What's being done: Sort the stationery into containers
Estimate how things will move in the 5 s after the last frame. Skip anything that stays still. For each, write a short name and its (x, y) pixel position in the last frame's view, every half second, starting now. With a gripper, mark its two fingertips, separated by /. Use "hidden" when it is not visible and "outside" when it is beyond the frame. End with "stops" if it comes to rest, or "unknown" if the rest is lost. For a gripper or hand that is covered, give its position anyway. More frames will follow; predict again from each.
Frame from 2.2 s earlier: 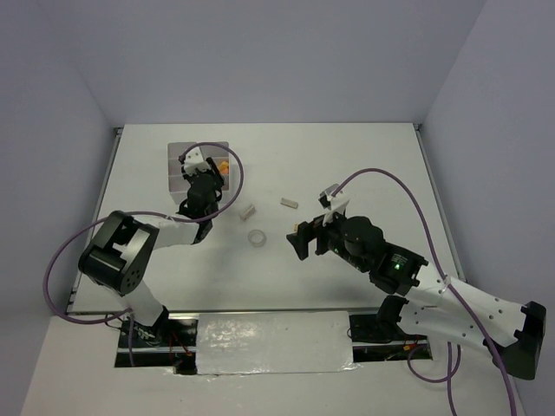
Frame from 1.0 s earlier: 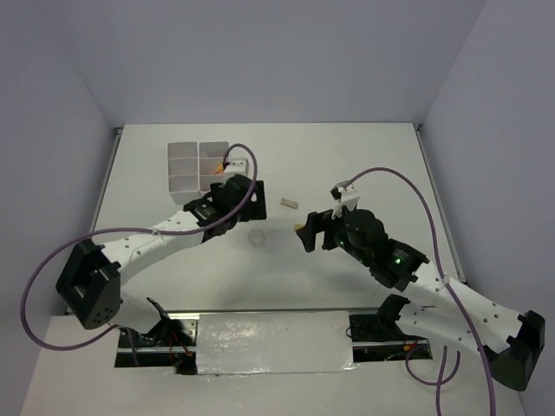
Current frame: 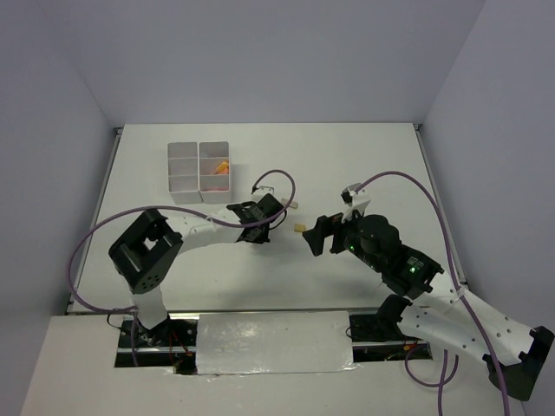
robot's left gripper: (256, 236)/(256, 236) (197, 170)/(197, 170) (168, 146)/(170, 143) (174, 140)/(177, 135) (175, 146)/(181, 138) (173, 150)/(182, 139) (170, 158)/(181, 143) (191, 141)/(217, 129) (235, 194)/(259, 199) (240, 210)/(259, 215) (245, 212)/(248, 213)
robot's right gripper: (304, 232)/(331, 222) (301, 234)/(327, 222) (298, 238)/(323, 225) (296, 240)/(321, 226) (295, 241)/(320, 227) (294, 242)/(319, 228) (294, 243)/(318, 228) (305, 227)/(333, 220) (308, 226)/(334, 219) (303, 232)/(329, 223) (303, 232)/(329, 222)

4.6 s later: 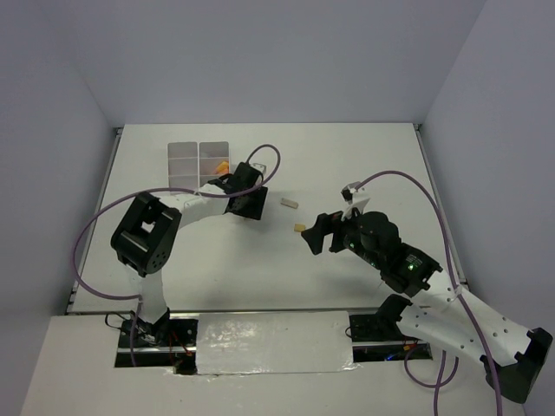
robot's left gripper: (242, 211)/(258, 216) (243, 209)/(246, 210) (189, 153)/(192, 150) (181, 165)/(182, 162) (179, 166)/(180, 163) (181, 171)/(185, 157) (190, 153)/(207, 134) (260, 176)/(286, 180) (280, 188)/(302, 197) (279, 198)/(300, 207) (277, 199)/(296, 207)
robot's right gripper: (303, 232)/(329, 223) (304, 232)/(329, 222) (303, 232)/(329, 222) (302, 233)/(328, 222) (301, 235)/(326, 223) (299, 235)/(324, 223) (306, 229)/(334, 223) (322, 222)/(350, 219) (318, 229)/(345, 222) stops

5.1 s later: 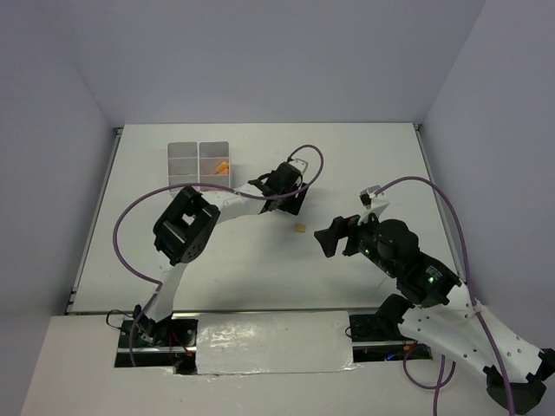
robot's left gripper: (277, 199)/(296, 207) (281, 200)/(296, 206) (267, 200)/(282, 206) (205, 172)/(222, 173) (177, 183)/(193, 180) (169, 179)/(185, 174) (171, 184)/(189, 178) (173, 181)/(200, 174) (262, 204)/(290, 206) (285, 218)/(310, 224) (289, 224)/(309, 229)
robot's right gripper: (316, 232)/(342, 223) (316, 232)/(342, 223) (316, 232)/(343, 222) (313, 232)/(339, 222) (308, 237)/(333, 224) (307, 238)/(332, 225) (307, 238)/(332, 225) (308, 237)/(332, 224) (343, 217)/(371, 217) (343, 222)/(371, 220) (335, 226)/(364, 221)

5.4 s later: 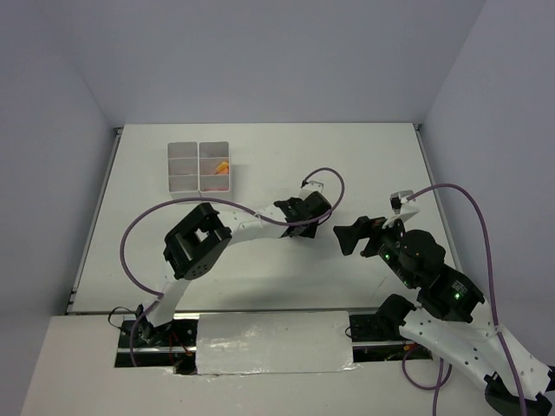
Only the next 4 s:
robot's left gripper: (295, 226)/(308, 229) (266, 210)/(275, 212) (189, 159)/(198, 159) (177, 164)/(186, 163) (180, 176)/(189, 175) (174, 180)/(194, 177) (148, 146)/(179, 137) (111, 207)/(146, 195) (106, 237)/(141, 227)
robot's right gripper: (335, 226)/(363, 221) (334, 228)/(362, 222) (323, 230)/(349, 222) (317, 233)/(343, 223) (317, 234)/(343, 223) (315, 235)/(341, 223) (323, 227)/(351, 217) (375, 205)/(410, 202) (397, 216)/(432, 213)

